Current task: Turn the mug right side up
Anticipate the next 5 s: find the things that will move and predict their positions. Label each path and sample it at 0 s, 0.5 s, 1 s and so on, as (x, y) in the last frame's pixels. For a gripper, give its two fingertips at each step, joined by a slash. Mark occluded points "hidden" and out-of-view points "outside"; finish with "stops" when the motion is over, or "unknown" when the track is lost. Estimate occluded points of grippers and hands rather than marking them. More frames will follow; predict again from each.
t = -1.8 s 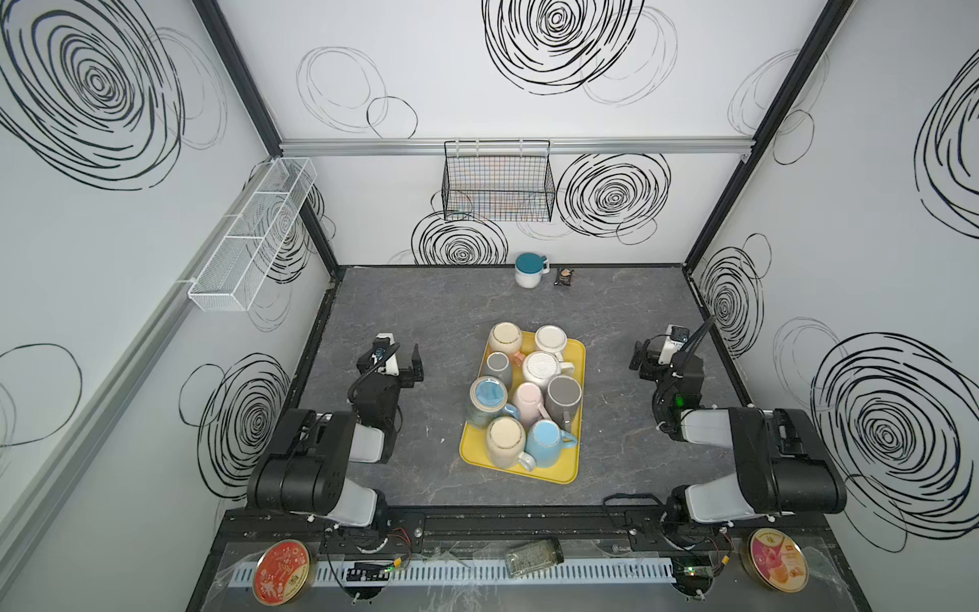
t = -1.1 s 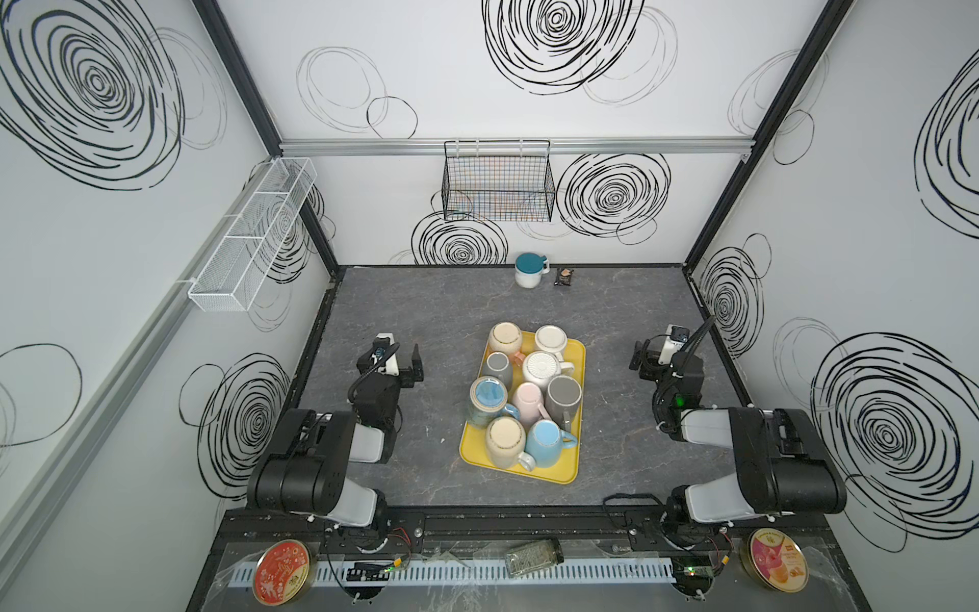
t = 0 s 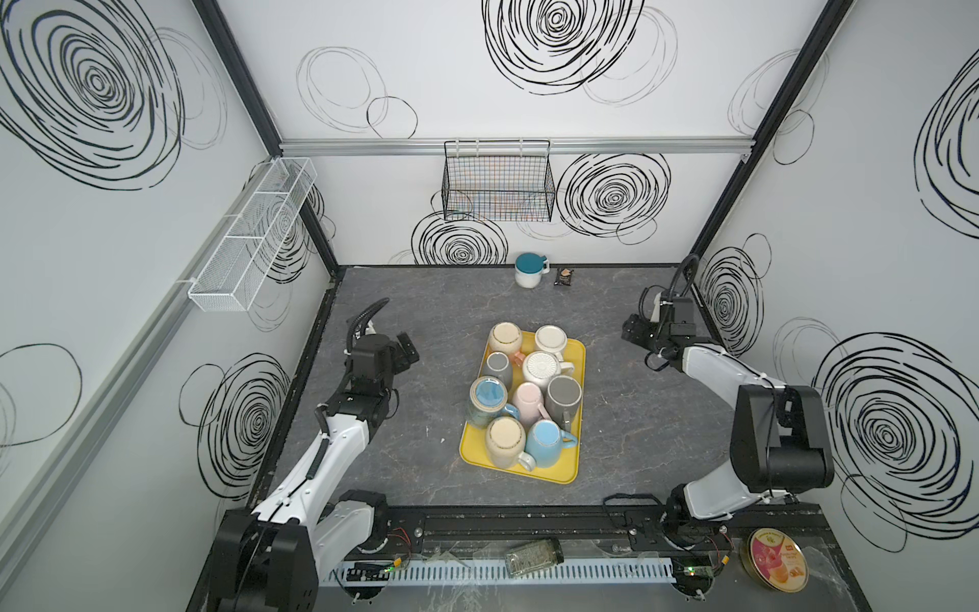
yellow tray: (523, 407) (523, 407) (522, 405) (520, 402) (489, 373) (458, 341) (441, 322) stops
light blue mug: (546, 442) (546, 442) (545, 441) (543, 437) (508, 402) (476, 365) (457, 345) stops
large gray mug: (563, 401) (563, 401) (562, 399) (560, 396) (523, 363) (488, 329) (469, 311) stops
cream mug: (506, 442) (506, 442) (506, 441) (503, 437) (471, 404) (440, 369) (424, 349) stops
pink mug: (529, 404) (529, 404) (528, 402) (526, 399) (492, 368) (459, 335) (441, 316) stops
blue-gray glazed mug: (488, 401) (488, 401) (488, 399) (486, 396) (454, 367) (423, 336) (406, 319) stops
small gray mug: (497, 369) (497, 369) (497, 367) (496, 364) (463, 338) (430, 310) (415, 293) stops
peach and cream mug: (506, 341) (506, 341) (506, 340) (503, 337) (470, 314) (437, 290) (423, 275) stops
wide white mug: (541, 370) (541, 370) (541, 369) (538, 366) (503, 339) (468, 310) (451, 293) stops
small white mug: (551, 343) (551, 343) (550, 341) (548, 339) (512, 315) (476, 288) (459, 273) stops
robot's left gripper: (368, 352)/(404, 335) (417, 424)/(447, 410) (458, 458)/(471, 449) (460, 449)/(464, 445) (430, 420)/(433, 417) (402, 386)/(404, 384) (387, 367)/(390, 363) (374, 356)/(381, 348) (395, 350)/(406, 342) (414, 355)/(427, 347) (414, 356)/(427, 348)
robot's right gripper: (624, 324)/(649, 333) (582, 376)/(602, 384) (574, 386)/(588, 392) (576, 390)/(577, 391) (540, 361)/(541, 361) (503, 326)/(504, 326) (486, 308)/(487, 309) (488, 311)/(497, 310) (491, 342)/(500, 332) (467, 347)/(475, 332) (469, 349)/(473, 339)

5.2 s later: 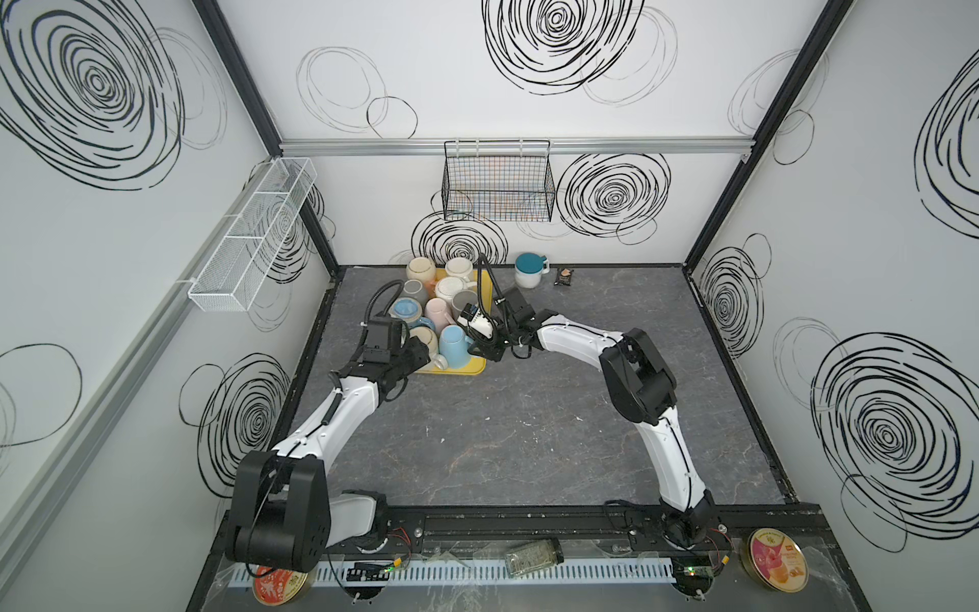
light blue mug: (456, 346) (456, 345) (457, 342) (460, 338) (455, 308) (460, 276) (457, 261) (456, 258) (466, 254) (497, 262) (538, 284)
robot's left gripper: (414, 356)/(427, 348) (412, 361)/(425, 352) (407, 360)/(420, 352) (408, 357)/(421, 349) (408, 337)/(424, 330) (436, 325)/(450, 322) (449, 305)/(457, 303) (457, 283)/(461, 282) (471, 276)/(471, 276) (485, 280)/(488, 280) (529, 295)/(532, 298)
robot's right gripper: (469, 353)/(473, 344) (468, 350)/(469, 346) (474, 354)/(476, 350) (475, 348)/(477, 344) (469, 321)/(471, 317) (472, 291)/(474, 289) (469, 280)/(471, 278) (466, 279)/(467, 277) (476, 273)/(477, 271) (529, 279)/(539, 271) (591, 305)/(608, 305)

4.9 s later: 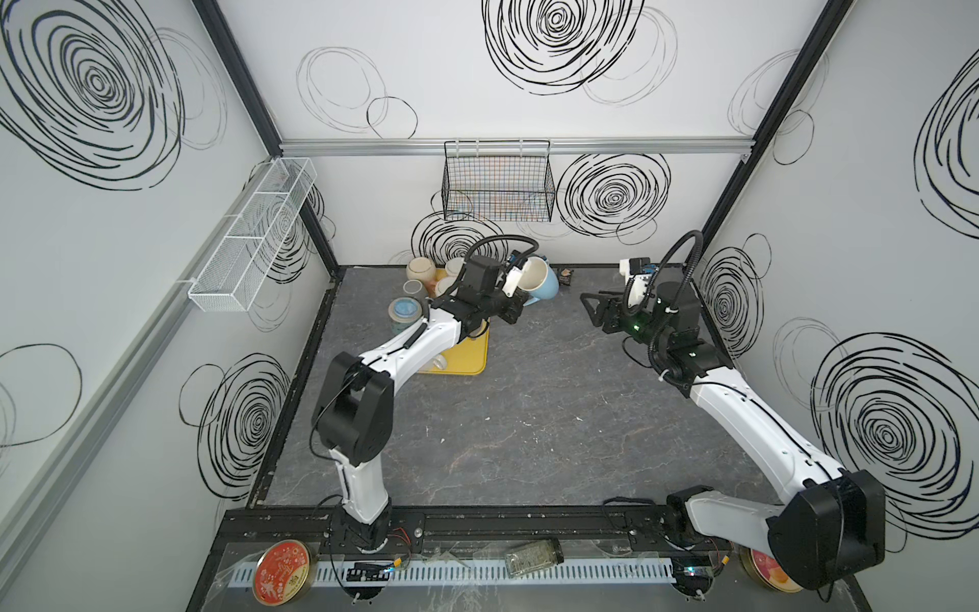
light blue mug: (537, 280) (542, 298) (537, 303) stops
robot's left gripper: (523, 293)/(526, 295) (526, 303)/(528, 306) (522, 304)/(523, 307) (518, 304)/(521, 311) (517, 292)/(524, 306) (472, 273)/(489, 287) (410, 326)/(433, 328) (404, 354)/(426, 352) (401, 367)/(424, 364) (404, 373)/(426, 370) (405, 376)/(427, 373)
robot's right gripper: (580, 296)/(597, 293) (595, 320)/(611, 322) (588, 330)/(603, 332) (585, 334)/(600, 337) (583, 333)/(598, 335) (541, 327)/(558, 325) (486, 326)/(504, 321) (469, 322)/(488, 317) (459, 325)/(480, 317) (452, 328)/(480, 320) (460, 325)/(482, 319)

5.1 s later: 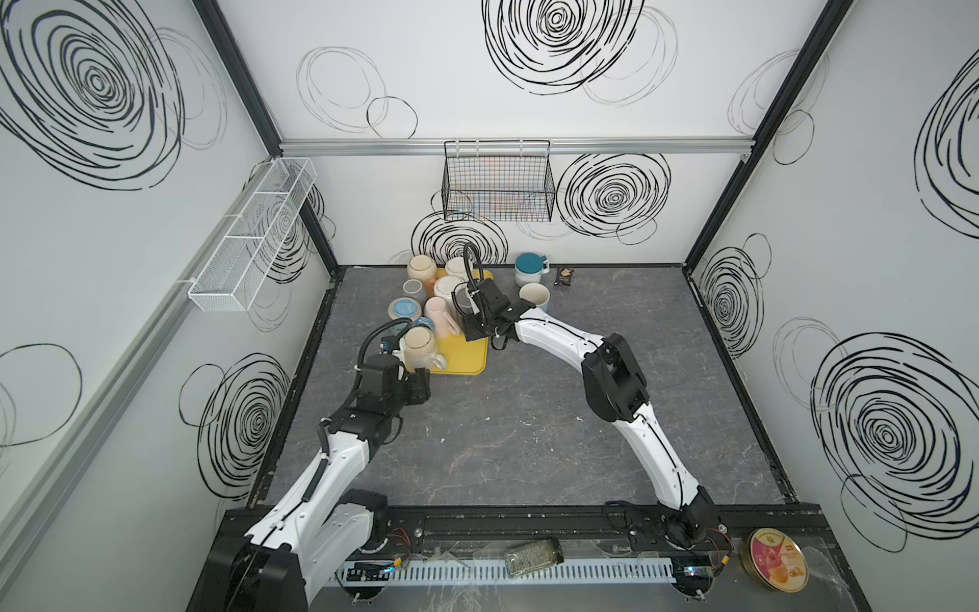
large gray mug: (467, 309) (470, 306) (470, 301) (468, 303) (473, 299) (478, 296) (501, 283) (509, 274) (512, 277) (521, 274) (523, 281)
robot's left gripper: (406, 376)/(428, 372) (411, 376)/(433, 372) (422, 375)/(442, 372) (424, 372)/(445, 369) (424, 362)/(445, 360) (424, 349)/(446, 349) (459, 338)/(485, 346) (482, 314)/(506, 322) (499, 301)/(517, 308) (525, 297)/(527, 299) (519, 305)/(521, 306)
robot's right gripper: (464, 327)/(483, 321) (473, 330)/(490, 323) (473, 318)/(485, 313) (476, 319)/(480, 317) (482, 333)/(486, 331) (489, 315)/(492, 313) (525, 287)/(528, 286) (524, 294)/(526, 292) (530, 299)/(530, 296) (537, 297)/(537, 293) (530, 303)/(536, 294)

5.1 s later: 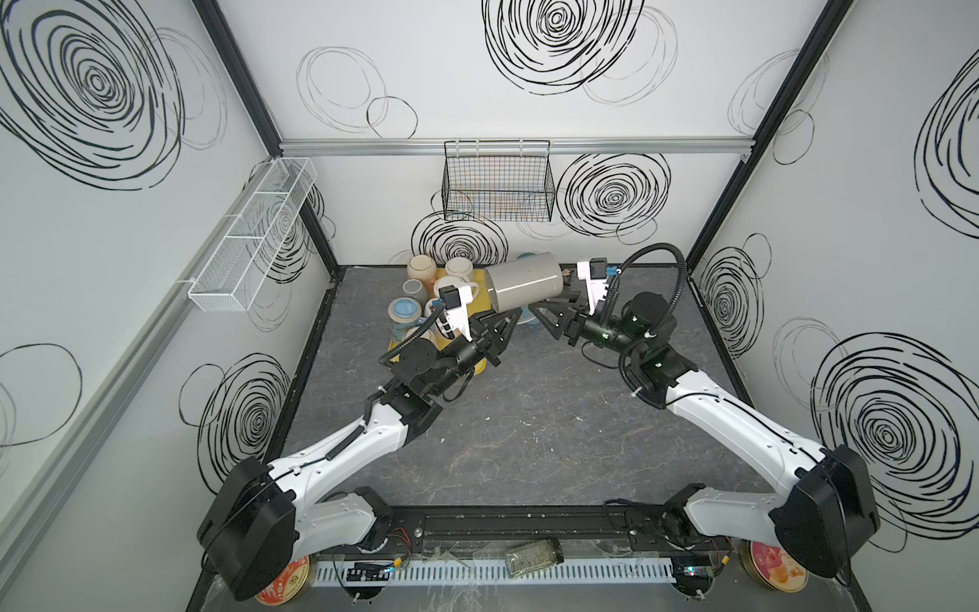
large gray mug: (523, 283) (528, 300) (534, 318) (538, 324) stops
robot's left gripper: (517, 306)/(520, 308) (516, 316)/(520, 318) (523, 338)/(527, 340) (524, 339)/(526, 342) (520, 337)/(522, 341) (517, 328)/(518, 331) (516, 314)/(523, 326) (506, 304)/(516, 320) (442, 319)/(461, 329) (382, 362)/(401, 356) (392, 381)/(408, 372)
robot's right gripper: (530, 304)/(538, 296) (542, 315)/(557, 307) (572, 308)/(590, 305) (586, 313)/(604, 313) (584, 320)/(602, 320) (585, 320)/(602, 321) (584, 322)/(601, 322) (578, 324)/(595, 324) (521, 339)/(537, 334) (444, 360)/(459, 350) (433, 361)/(447, 349)

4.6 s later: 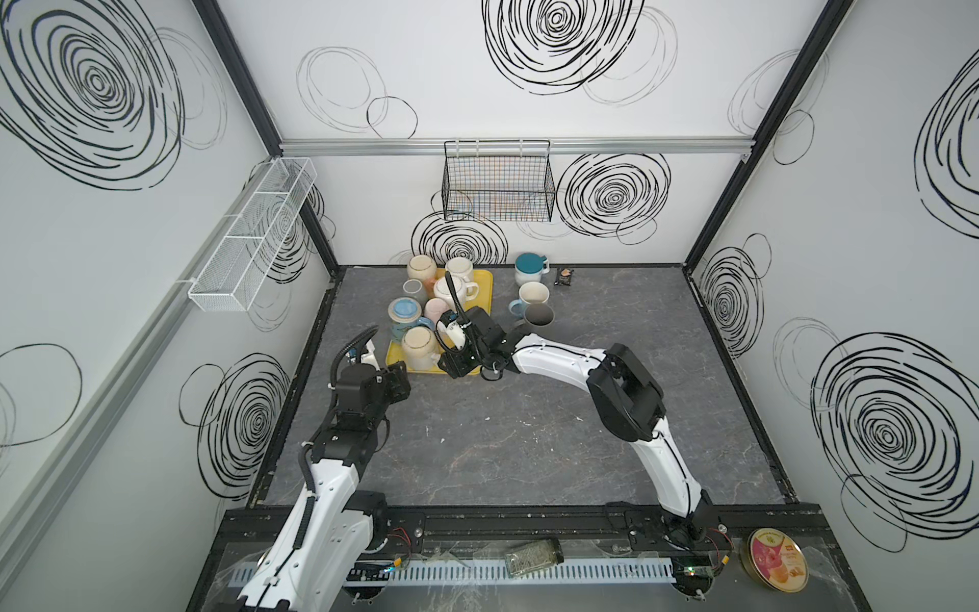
cream mug: (422, 349) (431, 349) (441, 350) (450, 350) (454, 347) (455, 344) (456, 343) (470, 342) (495, 305) (523, 285) (522, 284)
robot's left gripper: (384, 370)/(403, 363) (392, 385)/(408, 376) (393, 394)/(409, 385) (415, 393)/(430, 385) (419, 381)/(436, 374) (420, 381)/(437, 375) (419, 380)/(436, 373) (419, 376)/(436, 370) (426, 362)/(444, 357) (475, 339)/(494, 341) (492, 330)/(511, 332)
robot's right gripper: (441, 365)/(456, 354) (433, 361)/(445, 351) (446, 365)/(449, 361) (467, 363)/(472, 357) (472, 367)/(481, 357) (468, 359)/(475, 352) (470, 359)/(474, 355) (483, 363)/(487, 359) (502, 325)/(506, 323) (524, 307)/(528, 306) (524, 308)/(526, 306)

